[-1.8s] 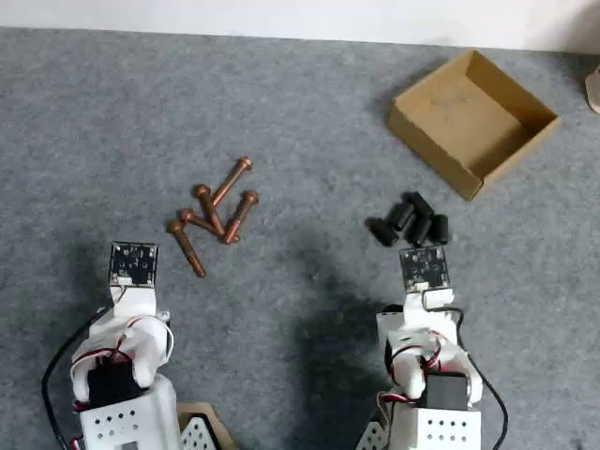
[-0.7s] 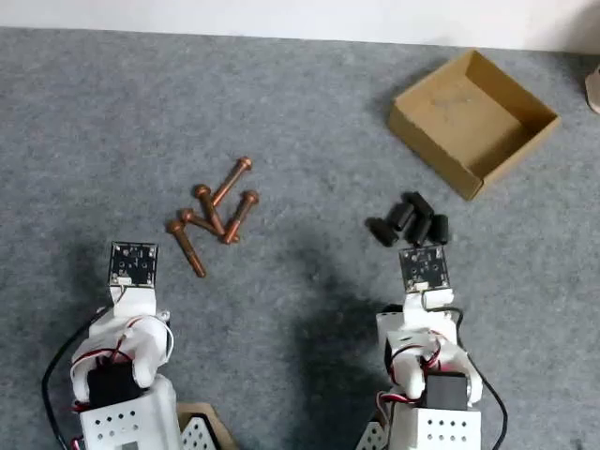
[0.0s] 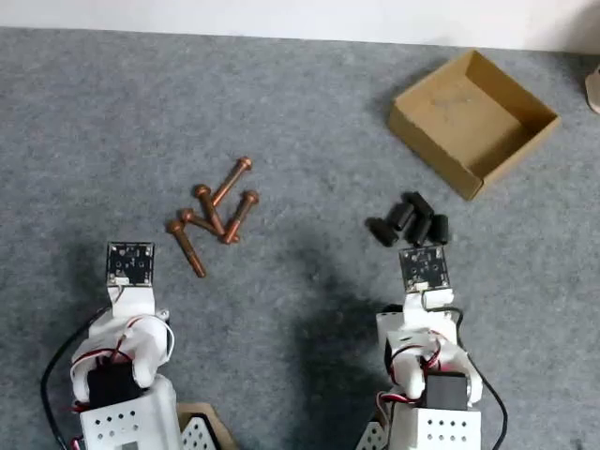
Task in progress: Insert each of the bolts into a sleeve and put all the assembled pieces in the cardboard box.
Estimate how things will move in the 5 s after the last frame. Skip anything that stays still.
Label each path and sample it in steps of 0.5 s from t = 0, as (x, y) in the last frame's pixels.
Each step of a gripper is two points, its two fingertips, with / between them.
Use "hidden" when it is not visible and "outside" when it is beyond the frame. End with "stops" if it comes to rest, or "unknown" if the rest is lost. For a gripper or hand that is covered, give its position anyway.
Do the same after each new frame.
left gripper: (140, 321)/(149, 321) (135, 319)/(144, 319) (131, 301)/(141, 300) (143, 277)/(154, 275) (160, 254)/(174, 250) (162, 246)/(185, 238) (160, 247)/(188, 234) (159, 247)/(184, 233) (161, 244)/(180, 234) (162, 244)/(177, 235) (162, 244)/(174, 236)

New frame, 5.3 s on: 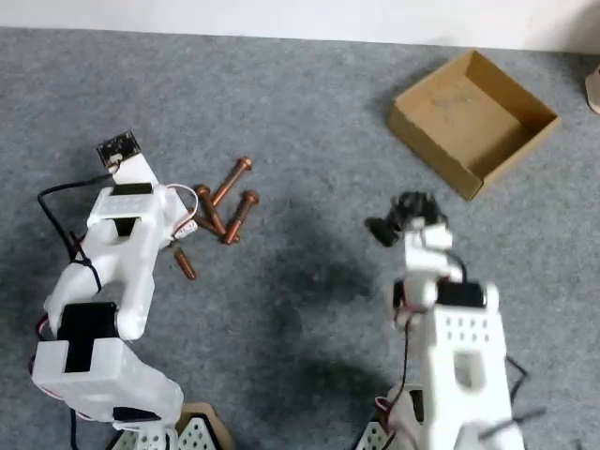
right gripper: (412, 300)/(422, 298) (397, 277)/(407, 272) (394, 253)/(408, 242) (390, 249)/(411, 231) (384, 252)/(406, 232) (381, 236)/(405, 217) (376, 229)/(403, 213) (370, 229)/(398, 216) (372, 234)/(400, 223) (375, 244)/(402, 232) (376, 241)/(402, 229)

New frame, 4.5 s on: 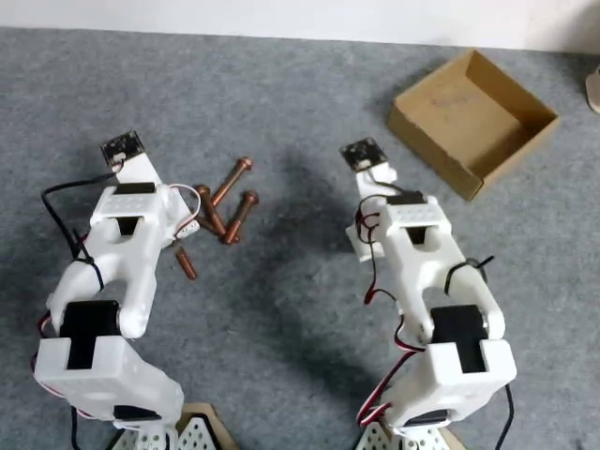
copper bolt: (175, 252) (175, 252) (175, 252) (175, 252) (175, 252) (178, 251) (206, 243) (246, 227) (256, 217) (264, 207) (277, 208)
black sleeve: hidden hidden hidden hidden hidden hidden hidden (348, 257) (337, 248) (323, 259) (313, 264)
left gripper: (162, 244)/(174, 236) (162, 244)/(174, 236) (162, 244)/(174, 236) (162, 244)/(174, 236) (162, 244)/(174, 236) (165, 243)/(178, 235) (195, 231)/(208, 226) (237, 212)/(251, 210) (245, 202)/(259, 199) (251, 193)/(265, 188) (263, 193)/(277, 187)
right gripper: (375, 244)/(402, 232) (376, 241)/(402, 229) (377, 239)/(399, 227) (376, 238)/(394, 227) (372, 244)/(388, 233) (361, 253)/(378, 244) (350, 258)/(368, 250) (339, 257)/(358, 248) (326, 248)/(346, 240) (313, 259)/(333, 250) (304, 265)/(323, 255)

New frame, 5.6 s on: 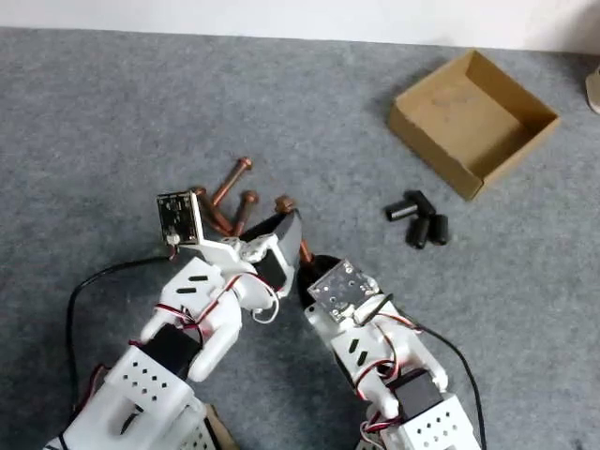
copper bolt: (295, 230) (321, 256) (339, 259) (363, 255) (377, 263) hidden hidden hidden hidden hidden hidden
black sleeve: (311, 266) (324, 262) (338, 257) (362, 253) (375, 262) hidden hidden hidden hidden hidden hidden
left gripper: (283, 214)/(297, 209) (302, 246)/(323, 247) (286, 254)/(341, 261) (271, 243)/(309, 238) (272, 237)/(307, 234) (267, 234)/(303, 230) stops
right gripper: (302, 267)/(321, 257) (314, 259)/(334, 248) (326, 254)/(347, 244) (348, 250)/(369, 242) (374, 253)/(393, 245) (417, 201)/(435, 192) (436, 151)/(453, 140) (449, 129)/(465, 118) (458, 132)/(475, 122) (453, 135)/(471, 128) (448, 145)/(472, 146)

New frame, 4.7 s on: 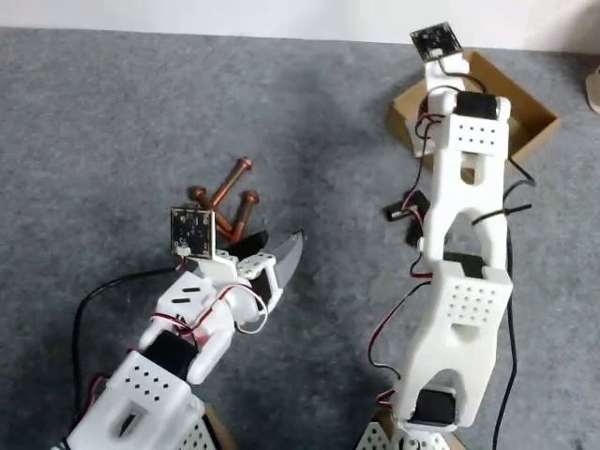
black sleeve: (400, 210) (400, 210) (400, 210) (400, 210) (392, 216) (386, 220) stops
left gripper: (266, 234)/(303, 231) (266, 234)/(303, 231) (261, 231)/(297, 228) (260, 231)/(295, 227) (252, 226)/(272, 222) (239, 227)/(248, 222) (208, 222)/(220, 212) (186, 219)/(202, 203) (185, 221)/(202, 205) stops
right gripper: (448, 135)/(468, 129) (448, 152)/(475, 157) (411, 189)/(446, 201) (400, 198)/(437, 213) (388, 206)/(422, 221) (380, 212)/(409, 227) (379, 214)/(397, 225) stops

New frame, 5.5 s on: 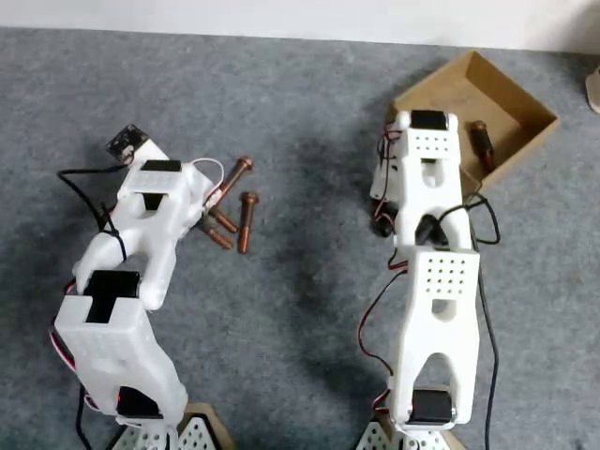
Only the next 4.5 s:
copper bolt: (206, 229) (206, 229) (207, 233) (211, 232) (216, 228) (219, 221) (220, 216) (229, 218) (244, 223) (258, 225)
black sleeve: (386, 221) (391, 222) (385, 227) hidden hidden hidden (326, 232) (305, 239) (297, 252) (294, 258)
left gripper: (189, 226)/(200, 214) (189, 226)/(200, 215) (192, 226)/(203, 216) (197, 222)/(209, 214) (203, 216)/(216, 209) (207, 208)/(220, 202) (208, 202)/(221, 197) (217, 201)/(231, 196) (230, 205)/(245, 198) (243, 210)/(259, 201)
right gripper: (379, 214)/(397, 224) (383, 215)/(401, 225) (378, 221)/(396, 227) (372, 224)/(390, 226) (361, 227)/(380, 226) (340, 232)/(360, 227) (316, 223)/(336, 215) (294, 231)/(313, 221) (284, 243)/(303, 233) (281, 248)/(300, 238)

